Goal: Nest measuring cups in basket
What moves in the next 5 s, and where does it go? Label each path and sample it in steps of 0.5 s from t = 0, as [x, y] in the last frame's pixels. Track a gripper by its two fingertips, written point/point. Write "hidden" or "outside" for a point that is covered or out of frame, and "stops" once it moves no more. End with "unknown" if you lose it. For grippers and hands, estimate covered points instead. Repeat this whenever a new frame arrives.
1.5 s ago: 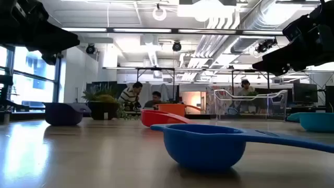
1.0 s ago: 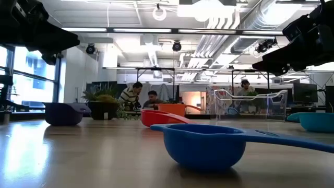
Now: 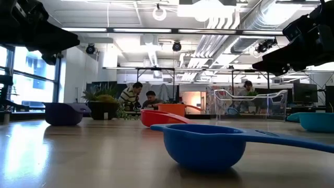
robot's left gripper: [79, 39]/[77, 35] [79, 39]/[77, 35] [79, 39]/[77, 35] [78, 38]/[76, 34] [79, 36]/[77, 32] outside outside [154, 41]/[156, 38] [159, 61]/[159, 60] [167, 79]/[166, 78] [168, 91]/[168, 91]

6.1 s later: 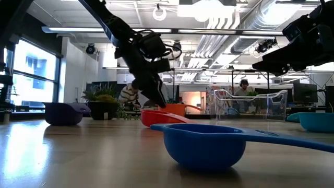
orange measuring cup: [174, 111] [171, 111] [165, 109] [156, 85] [124, 56] [114, 64] [110, 98] [108, 113] stops
robot's left gripper: [167, 103]/[166, 104] [168, 104]/[167, 104] [165, 103]/[165, 103] [152, 73]/[152, 73] [120, 34]/[120, 34] [98, 42]/[97, 42] [93, 97]/[92, 97] [95, 101]/[90, 102] [93, 82]/[77, 83] outside outside

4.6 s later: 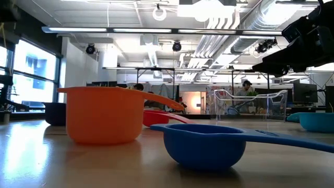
green measuring cup: hidden hidden hidden hidden hidden hidden hidden [45, 26] [109, 18] [118, 52] [113, 60]
robot's left gripper: outside outside outside outside outside outside outside outside outside [107, 40]/[107, 39] [103, 47]/[103, 46]

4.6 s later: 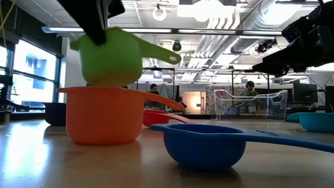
orange measuring cup: [108, 113] [108, 113] [103, 114] [99, 114] stops
green measuring cup: [115, 57] [112, 61] [108, 71] [103, 80] [100, 105] stops
robot's left gripper: [105, 47]/[105, 46] [100, 51]/[99, 50] [93, 60]/[92, 59] [85, 72]/[83, 71] [89, 74]/[74, 72] [79, 28]/[65, 19] [88, 4]/outside [98, 11]/[93, 7] [97, 25]/[94, 24] [79, 49]/[75, 47] [61, 72]/[54, 71]

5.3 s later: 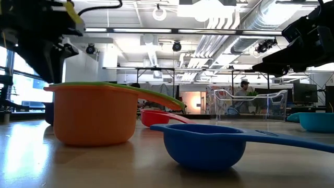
purple measuring cup: [65, 113] [65, 113] [65, 113] [67, 113] [76, 100] [91, 71] [107, 41] [113, 24] [107, 24] [99, 33] [102, 58]
robot's left gripper: [60, 84]/[53, 84] [61, 96]/[53, 97] [63, 105]/[52, 107] [66, 108]/[61, 109] [64, 108]/[63, 108] [90, 63]/[90, 63] [114, 14]/[114, 14] [133, 13]/[133, 12] [121, 11]/[122, 10] [118, 18]/[119, 17] [123, 53]/[124, 53]

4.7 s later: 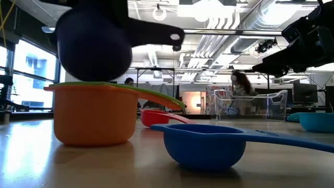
purple measuring cup: [101, 43] [103, 67] [102, 75] [102, 77] [102, 83] [101, 95] [99, 102] stops
robot's left gripper: [123, 31]/[123, 30] [126, 63]/[127, 63] [117, 68]/[127, 64] [114, 59]/[128, 53] [109, 75]/[123, 70] [120, 79]/[135, 74] [137, 6]/outside outside outside outside outside

